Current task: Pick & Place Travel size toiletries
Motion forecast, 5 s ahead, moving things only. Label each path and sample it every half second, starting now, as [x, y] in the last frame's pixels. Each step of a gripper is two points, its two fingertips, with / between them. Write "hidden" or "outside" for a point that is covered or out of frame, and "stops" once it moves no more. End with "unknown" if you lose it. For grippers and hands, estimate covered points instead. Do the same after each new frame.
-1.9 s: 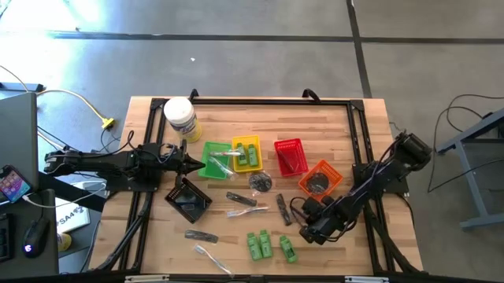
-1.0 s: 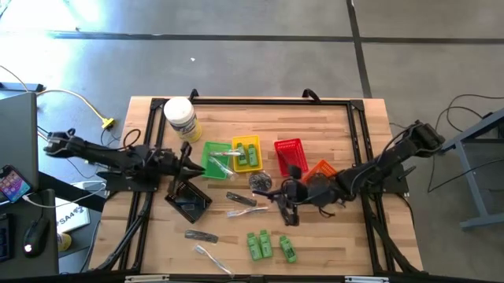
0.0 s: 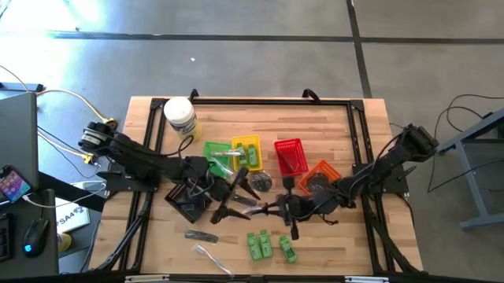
robot's left gripper: [261, 202]/[250, 221] [266, 203]/[256, 221] [264, 207]/[263, 210] [265, 205]/[265, 206] [233, 190]/[232, 192] [205, 194]/[204, 196] [196, 193]/[196, 194] [196, 197]/[196, 198] [198, 199]/[198, 201] [199, 199]/[197, 205] [208, 196]/[205, 206]
robot's right gripper: [264, 210]/[264, 208] [263, 201]/[263, 199] [263, 202]/[264, 200] [266, 204]/[268, 191] [281, 208]/[283, 197] [293, 205]/[293, 205] [308, 192]/[308, 192] stops

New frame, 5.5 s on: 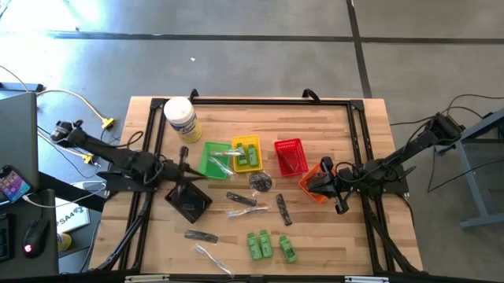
robot's right gripper: [310, 190]/[309, 190] [309, 190]/[309, 189] [307, 186]/[307, 186] [307, 188]/[307, 188] [303, 185]/[303, 185] [342, 199]/[342, 199] [324, 212]/[324, 212] [303, 227]/[303, 227] [292, 208]/[292, 208] [285, 192]/[285, 192] [275, 199]/[275, 199]

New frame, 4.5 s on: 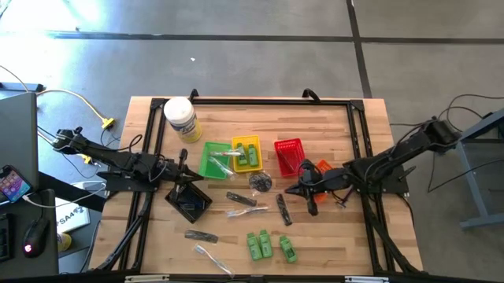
robot's right gripper: [285, 192]/[285, 192] [275, 199]/[275, 199] [275, 198]/[275, 198] [274, 194]/[274, 194] [273, 187]/[273, 187] [268, 185]/[268, 185] [267, 183]/[268, 176] [265, 180]/[269, 169] [266, 186]/[268, 175] [278, 210]/[278, 200] [283, 217]/[286, 208]

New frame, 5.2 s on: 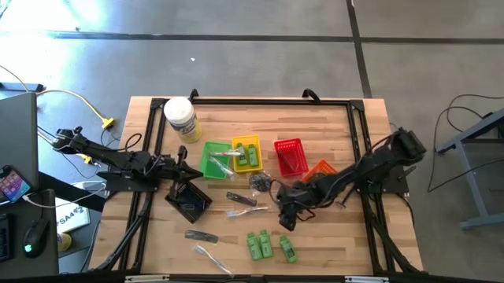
robot's right gripper: [280, 218]/[283, 210] [280, 216]/[287, 205] [281, 218]/[287, 207] [283, 217]/[289, 206] [284, 211]/[287, 206] [284, 207]/[284, 207] [280, 204]/[280, 204] [283, 221]/[286, 214] [285, 219]/[291, 209] [286, 217]/[288, 213] [287, 210]/[287, 210]

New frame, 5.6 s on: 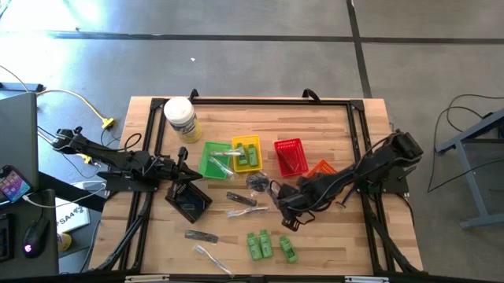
black comb in clear wrapper: [276, 200] [279, 190] [283, 181] [286, 169] [290, 155] [286, 151] [286, 147] [296, 149] [298, 153] [297, 156] [296, 160]
robot's right gripper: [289, 208]/[289, 208] [291, 201]/[291, 201] [297, 189]/[297, 189] [297, 176]/[297, 176] [304, 157]/[304, 156] [300, 156]/[300, 156] [296, 154]/[296, 154] [308, 159]/[308, 159] [308, 163]/[308, 163] stops

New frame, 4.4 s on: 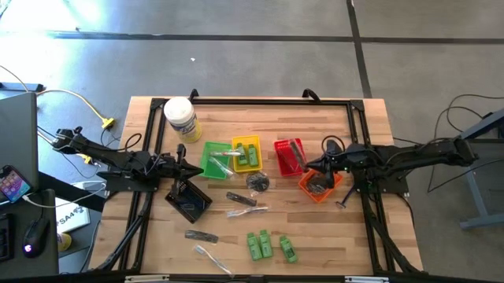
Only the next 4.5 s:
robot's right gripper: [306, 165]/[306, 165] [306, 165]/[306, 165] [303, 163]/[303, 162] [300, 160]/[300, 160] [296, 161]/[296, 155] [296, 164]/[294, 151] [297, 162]/[294, 152] [297, 158]/[296, 155] [297, 153]/[297, 152] [297, 149]/[297, 148]

